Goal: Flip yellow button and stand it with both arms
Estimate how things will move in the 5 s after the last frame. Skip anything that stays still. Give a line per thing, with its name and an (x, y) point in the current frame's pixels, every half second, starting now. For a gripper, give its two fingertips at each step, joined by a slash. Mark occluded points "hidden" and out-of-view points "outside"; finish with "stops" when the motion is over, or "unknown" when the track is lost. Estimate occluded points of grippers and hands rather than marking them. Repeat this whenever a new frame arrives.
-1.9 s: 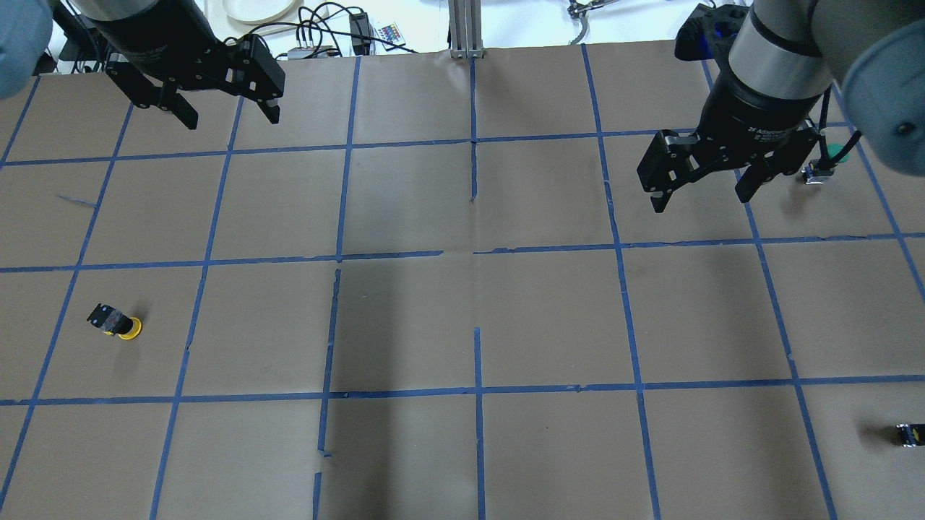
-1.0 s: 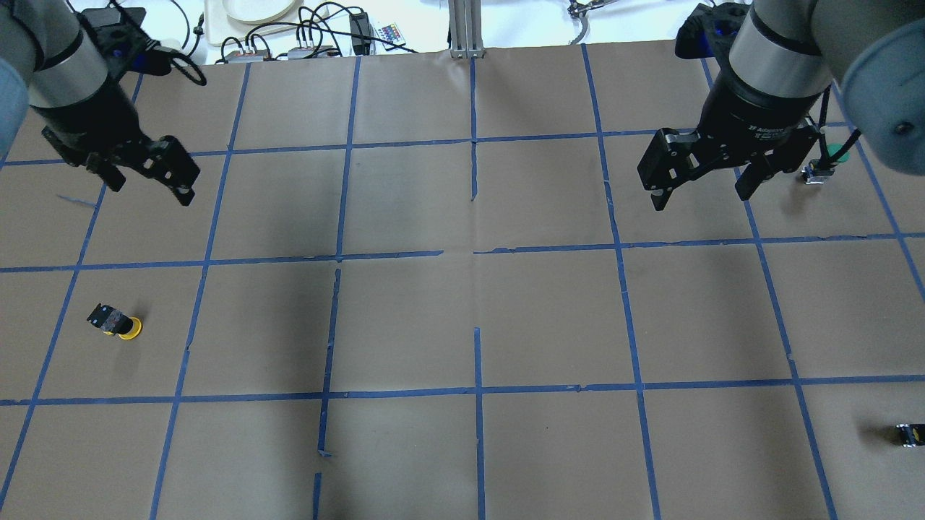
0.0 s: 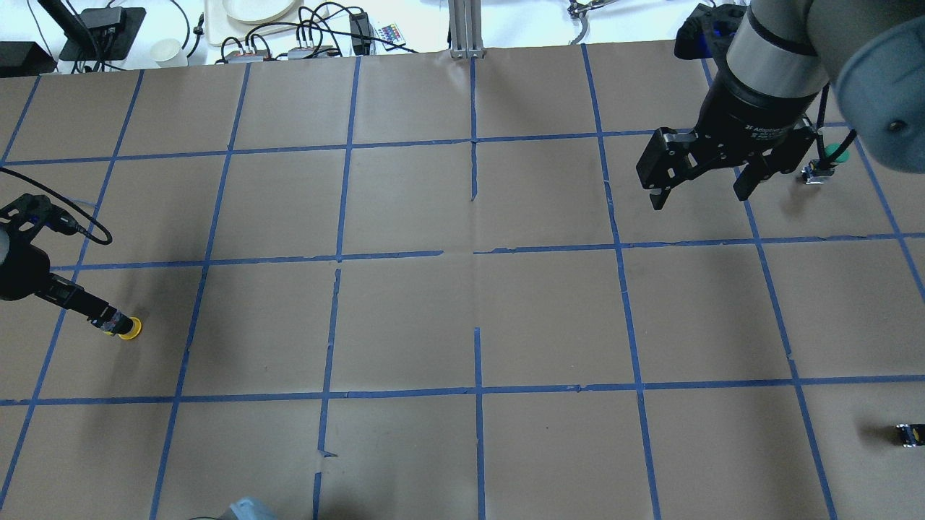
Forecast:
yellow push button: (114, 322) (114, 322) (114, 322) (112, 319) (142, 293) (221, 230) (300, 167) (377, 110) (417, 38) (431, 6) (441, 3)
robot's left gripper: (65, 293)/(107, 313) (77, 299)/(118, 318) (88, 305)/(125, 323) (102, 312)/(123, 322) (97, 302)/(112, 309) (127, 258)/(140, 260) (257, 155)/(271, 146) (362, 117)/(371, 98) (403, 36)/(404, 7) (413, 1)/outside (430, 1)/outside
robot's right gripper: (654, 204)/(730, 196) (653, 204)/(728, 197) (652, 201)/(727, 195) (653, 200)/(728, 194) (649, 201)/(724, 199) (609, 186)/(678, 217) (581, 136)/(624, 204) (542, 84)/(558, 165) (534, 73)/(542, 151) (533, 35)/(533, 114) outside/(518, 80)

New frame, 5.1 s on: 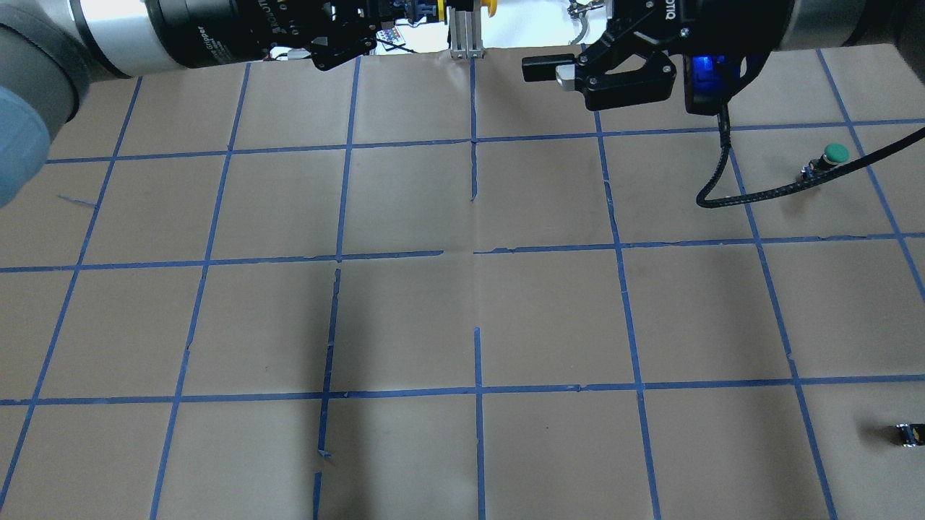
yellow push button: (444, 3) (445, 3) (444, 0) (444, 0) (444, 0) (444, 0) (443, 1) (453, 4) (490, 13) (526, 22) (550, 69)
robot's left gripper: (430, 1)/outside (432, 4)/outside outside outside outside outside (432, 0)/outside (429, 17)/outside (407, 58)/outside (360, 133)/(383, 69) (316, 162)/(367, 125)
robot's right gripper: outside/(516, 70) outside/(495, 50) outside/(478, 44) outside/(468, 41) outside/(462, 28) outside/(451, 2) outside outside outside outside/(536, 7) (546, 50)/(547, 90)

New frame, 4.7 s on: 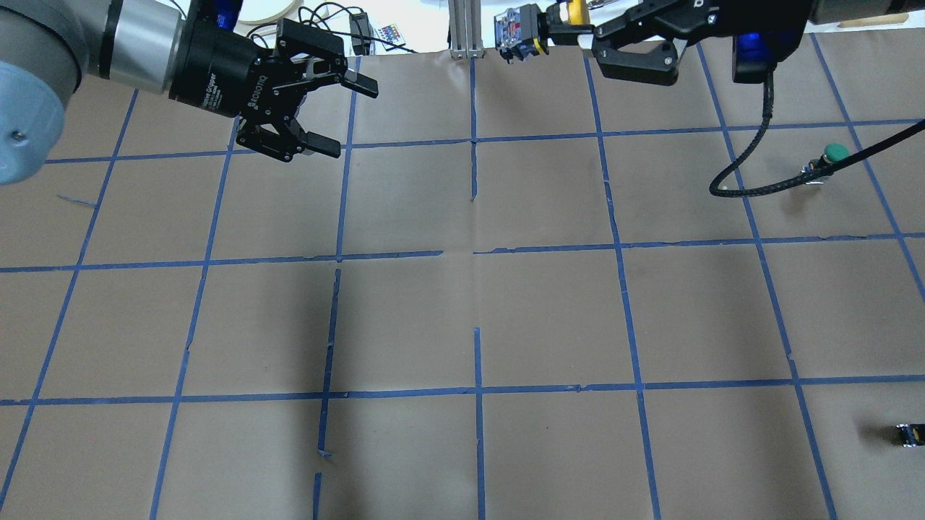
yellow push button: (542, 26) (557, 102) (598, 190) (693, 250) (780, 281) (831, 285) (853, 293) (866, 298) stops
robot's left gripper: (342, 148)/(376, 94) (284, 164)/(347, 140) (224, 178)/(295, 174) (205, 181)/(277, 181) (204, 173)/(277, 175) (220, 172)/(292, 172) (229, 168)/(299, 165) (237, 171)/(307, 167) stops
robot's right gripper: (545, 2)/(543, 43) (550, 79)/(553, 118) (585, 174)/(601, 204) (688, 265)/(718, 276) (763, 275)/(792, 275) (822, 290)/(848, 285) (841, 297)/(866, 292) (857, 307)/(881, 303) (862, 300)/(885, 297) stops

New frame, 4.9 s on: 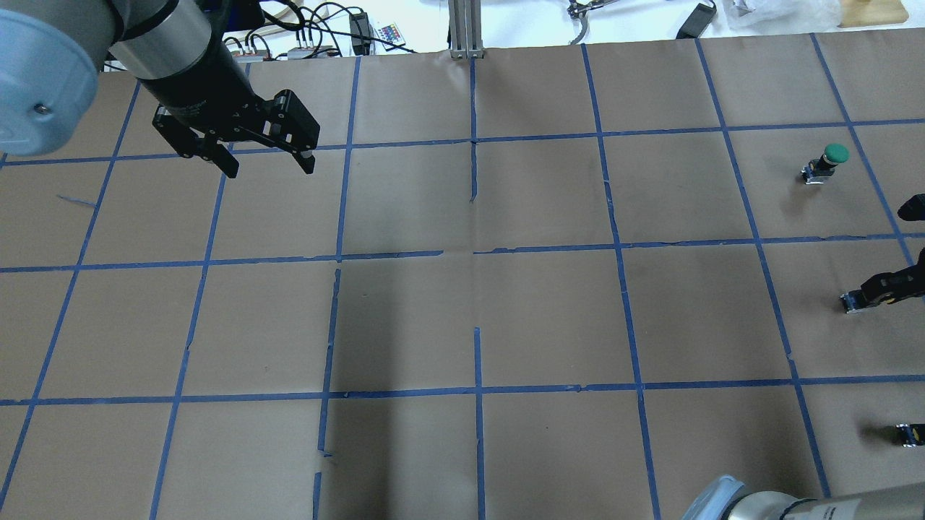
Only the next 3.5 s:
robot's right gripper: (858, 299)/(881, 296) (853, 298)/(898, 293) (870, 279)/(921, 280) (872, 214)/outside (754, 175)/(830, 176) (652, 196)/(731, 193) (641, 201)/(719, 198) (647, 201)/(726, 199)

